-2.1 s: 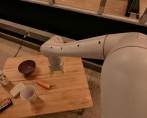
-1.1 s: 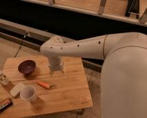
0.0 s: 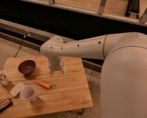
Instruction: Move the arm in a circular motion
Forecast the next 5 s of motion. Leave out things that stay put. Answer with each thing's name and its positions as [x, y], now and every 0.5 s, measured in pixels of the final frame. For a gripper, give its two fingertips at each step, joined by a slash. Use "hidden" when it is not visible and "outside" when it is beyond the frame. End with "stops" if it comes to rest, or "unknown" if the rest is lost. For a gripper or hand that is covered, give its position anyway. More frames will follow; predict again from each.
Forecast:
robot's right gripper: [52, 77]/[66, 75] [52, 76]/[66, 75] [50, 76]/[65, 74] [53, 77]/[68, 74] [64, 75]/[79, 75] [71, 66]/[84, 67] [67, 53]/[80, 53] [60, 47]/[72, 45] [43, 49]/[54, 45] [28, 58]/[38, 51] [17, 65]/[27, 56]

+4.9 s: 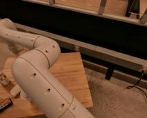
robot's right gripper: [18, 64]/[29, 55] [17, 72]/[28, 61] [20, 87]/[31, 74] [33, 88]/[45, 75] [45, 90]/[58, 79] [58, 83]/[71, 76] [69, 75]/[83, 72] [74, 67]/[87, 65] [71, 58]/[83, 56] [62, 54]/[73, 51] [49, 56]/[60, 51]

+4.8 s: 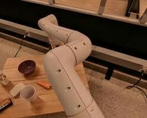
robot's right gripper: [55, 54]/[66, 50] [41, 58]/[52, 52] [33, 66]/[43, 57] [28, 75]/[38, 65] [27, 82]/[38, 70] [30, 90]/[42, 77] [37, 94]/[50, 81] [53, 94]/[67, 84] [63, 90]/[78, 82] [78, 79]/[93, 75] [84, 64]/[99, 63]

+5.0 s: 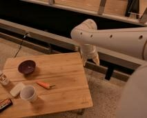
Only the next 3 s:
robot's right gripper: [84, 64]/[99, 63] [76, 53]/[89, 51] [64, 50]/[76, 47] [50, 52]/[62, 47] [36, 57]/[47, 49] [28, 67]/[39, 57] [27, 89]/[38, 75]

